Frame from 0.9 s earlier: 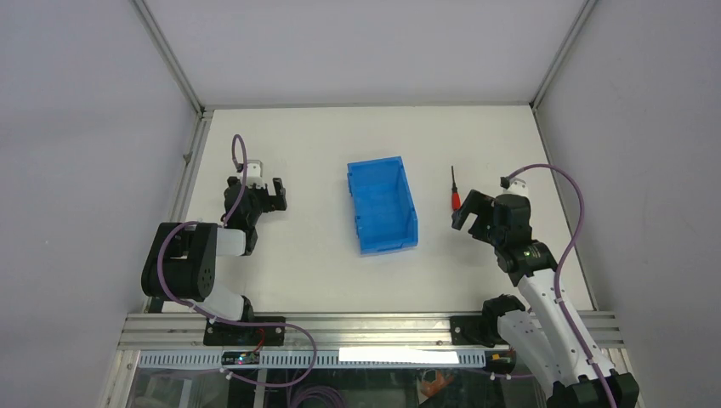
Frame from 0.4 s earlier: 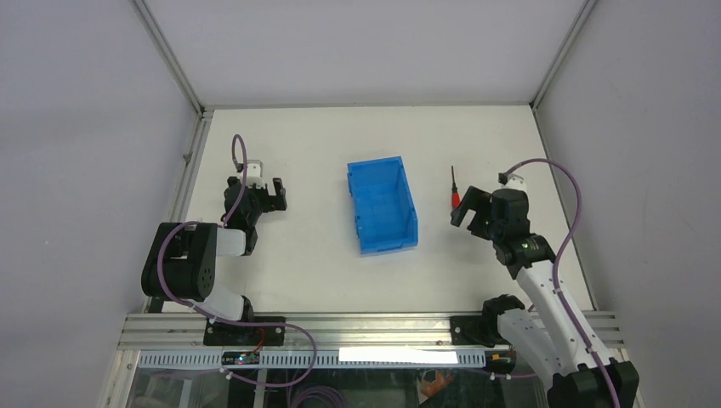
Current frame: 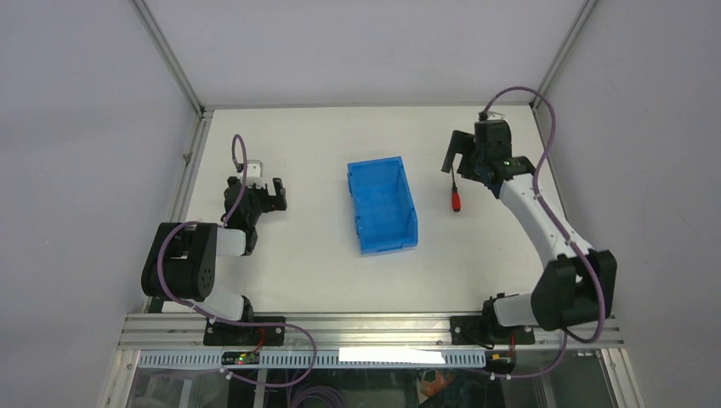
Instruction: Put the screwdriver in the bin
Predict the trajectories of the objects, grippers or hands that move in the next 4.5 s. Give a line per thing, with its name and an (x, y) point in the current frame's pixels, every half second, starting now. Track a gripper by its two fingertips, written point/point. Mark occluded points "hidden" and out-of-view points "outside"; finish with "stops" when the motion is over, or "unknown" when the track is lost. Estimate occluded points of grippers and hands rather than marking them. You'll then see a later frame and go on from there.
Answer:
red-handled screwdriver: (455, 190) (455, 190) (455, 190) (448, 167) (383, 171) (378, 201) (373, 216) stops
robot's right gripper: (447, 165)/(478, 173) (446, 193)/(466, 197) (453, 197)/(458, 197) (451, 169)/(456, 169) (384, 179)/(389, 177) (379, 207)/(384, 206) (372, 225)/(382, 222) (368, 204)/(396, 197) (450, 183)/(485, 189) (472, 187)/(507, 198)

